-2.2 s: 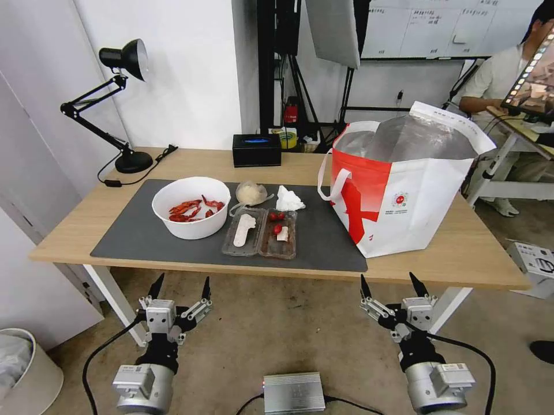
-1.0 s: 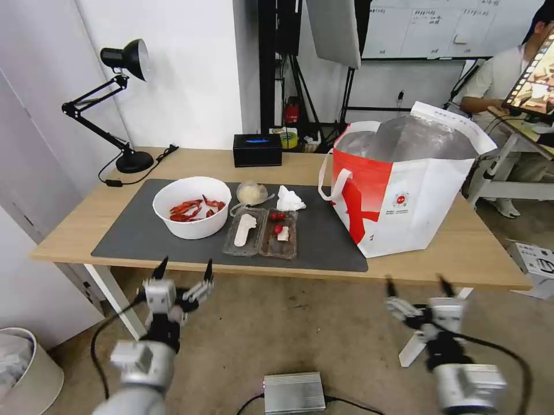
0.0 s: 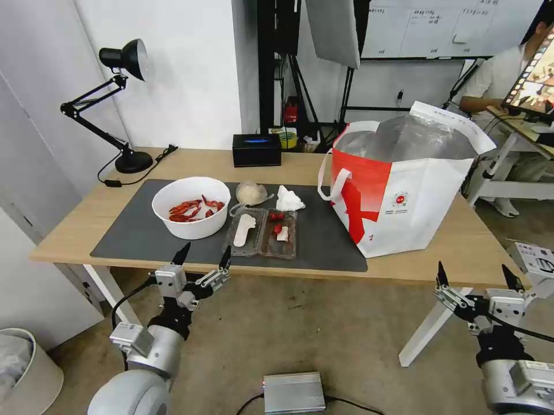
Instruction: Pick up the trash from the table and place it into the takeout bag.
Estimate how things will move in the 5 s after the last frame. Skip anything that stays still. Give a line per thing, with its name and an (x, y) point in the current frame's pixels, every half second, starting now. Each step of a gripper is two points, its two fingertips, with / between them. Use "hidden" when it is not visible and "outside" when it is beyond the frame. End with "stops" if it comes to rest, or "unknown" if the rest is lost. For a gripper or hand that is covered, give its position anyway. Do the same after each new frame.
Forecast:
clear plastic clamshell food box: (261, 233) (261, 233) (261, 233) (261, 233) (261, 233) (261, 233) (262, 232) (262, 232) (264, 232) (270, 231) (277, 231)
robot's left gripper: (188, 246)/(230, 248) (197, 248)/(236, 245) (225, 253)/(252, 235) (238, 252)/(260, 226) (245, 257)/(265, 230) (239, 259)/(259, 233) (240, 260)/(260, 234) (241, 261)/(261, 236) (239, 253)/(259, 230) (242, 240)/(263, 218) (254, 226)/(279, 215)
robot's right gripper: (503, 268)/(441, 265) (503, 268)/(440, 264) (503, 270)/(441, 267) (504, 274)/(441, 270) (503, 276)/(441, 272) (503, 279)/(442, 274) (504, 280)/(443, 275) (501, 281)/(441, 276) (498, 282)/(439, 277) (494, 282)/(436, 277) (490, 284)/(432, 278)

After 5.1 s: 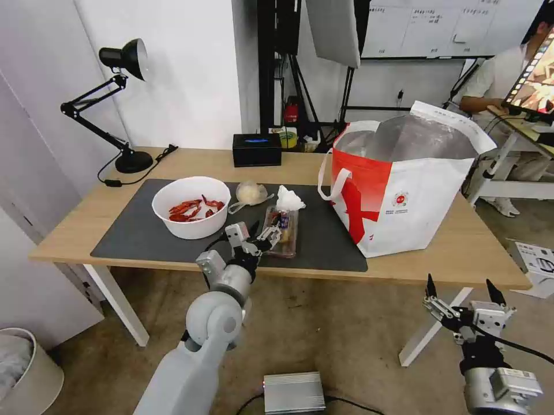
robot's left gripper: (257, 223)/(279, 216) (274, 221)/(280, 222) (279, 229)/(279, 229) (296, 242)/(296, 242) (293, 240)/(293, 240) stops
robot's right gripper: (488, 283)/(431, 277) (468, 277)/(415, 271) (412, 267)/(370, 262) (391, 260)/(357, 249) (360, 239)/(332, 224) (326, 235)/(304, 217) (308, 235)/(287, 216) (303, 234)/(283, 214) (295, 233)/(278, 215) (288, 230)/(282, 223) (288, 228)/(287, 228)

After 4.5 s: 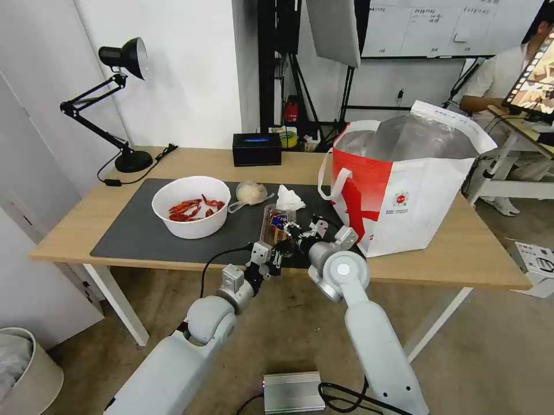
clear plastic clamshell food box: (277, 231) (278, 232) (282, 232) (284, 232) (287, 229) (290, 226) (318, 194) (359, 151) (413, 106) (433, 98) (422, 116)
robot's left gripper: (288, 240)/(288, 241) (288, 239)/(288, 239) (271, 226)/(288, 233) (232, 214)/(265, 224) (191, 209)/(226, 215) (168, 218)/(205, 222) (158, 225)/(195, 227) (159, 229)/(196, 231) (161, 232)/(197, 234) (156, 231)/(193, 232) (155, 235)/(193, 236)
robot's right gripper: (288, 230)/(282, 223) (288, 228)/(287, 228) (290, 230)/(290, 230) (294, 230)/(294, 230) (299, 228)/(299, 228) (301, 216)/(301, 216) (313, 193)/(313, 193) (368, 145)/(368, 145) (445, 86)/(445, 86) (465, 75)/(465, 75) (443, 100)/(443, 100)

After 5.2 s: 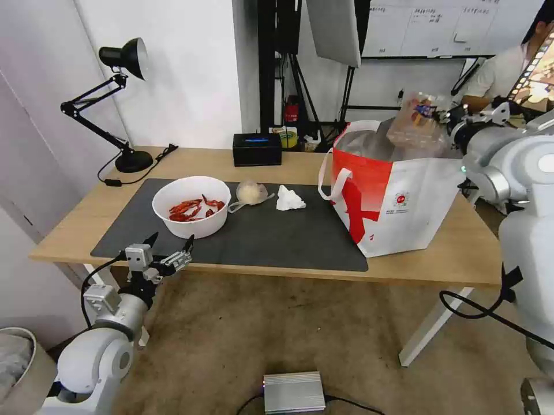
clear plastic clamshell food box: (418, 124) (406, 141) (404, 144) hidden hidden hidden hidden hidden hidden hidden hidden
robot's left gripper: (156, 235)/(193, 236) (155, 235)/(193, 236) (153, 235)/(191, 236) (153, 236)/(191, 237) (151, 237)/(189, 238) (149, 237)/(187, 238) (153, 240)/(191, 242) (153, 244)/(191, 246) (153, 246)/(190, 249) stops
robot's right gripper: (434, 116)/(434, 116) (422, 131)/(422, 131) (423, 137)/(421, 131) (432, 140)/(423, 114) (438, 120)/(417, 95) (419, 155)/(381, 150) (415, 210)/(373, 208) (400, 237)/(358, 236) (381, 252)/(341, 252) (379, 255)/(339, 255) (369, 252)/(329, 254)

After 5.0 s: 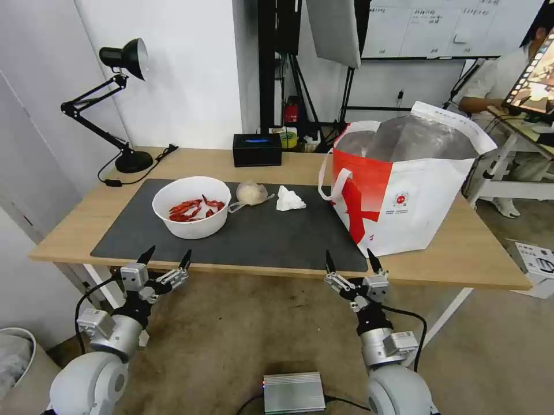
robot's left gripper: (153, 248)/(191, 251) (149, 251)/(188, 254) (152, 250)/(190, 253) (156, 249)/(194, 253) (158, 251)/(195, 254) stops
robot's right gripper: (369, 252)/(329, 254) (350, 234)/(312, 239) (335, 214)/(301, 219) (312, 199)/(281, 201) (310, 186)/(278, 187) (314, 191)/(284, 190) (311, 195)/(282, 194) (309, 200)/(281, 199) (302, 202)/(289, 201) (296, 204)/(296, 204) (297, 201)/(297, 201)

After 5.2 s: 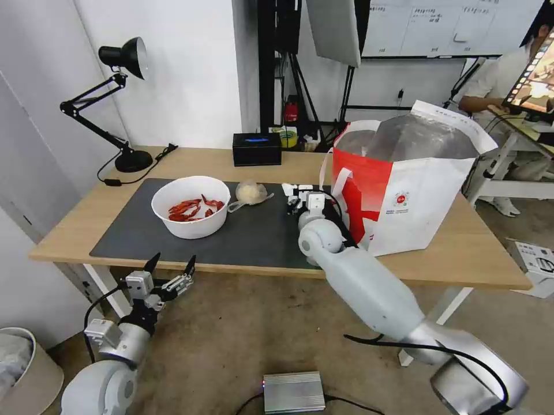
crumpled white tissue: (292, 195) (287, 204) (318, 219) (361, 206) (417, 149) (448, 108) (436, 104) (421, 119) (406, 134) (404, 145) (419, 150)
robot's left gripper: (158, 255)/(195, 257) (160, 256)/(197, 258) (165, 257)/(202, 260) (163, 256)/(200, 259) (163, 256)/(200, 259) (163, 255)/(201, 258) (169, 256)/(206, 260) stops
robot's right gripper: (295, 196)/(295, 196) (294, 210)/(294, 210) (320, 222)/(320, 222) (354, 215)/(353, 215) (374, 200)/(374, 200) (435, 147)/(435, 147) (442, 101)/(442, 101) (428, 124)/(427, 124) (437, 134)/(415, 128) (447, 139)/(407, 127) (458, 136)/(416, 126)

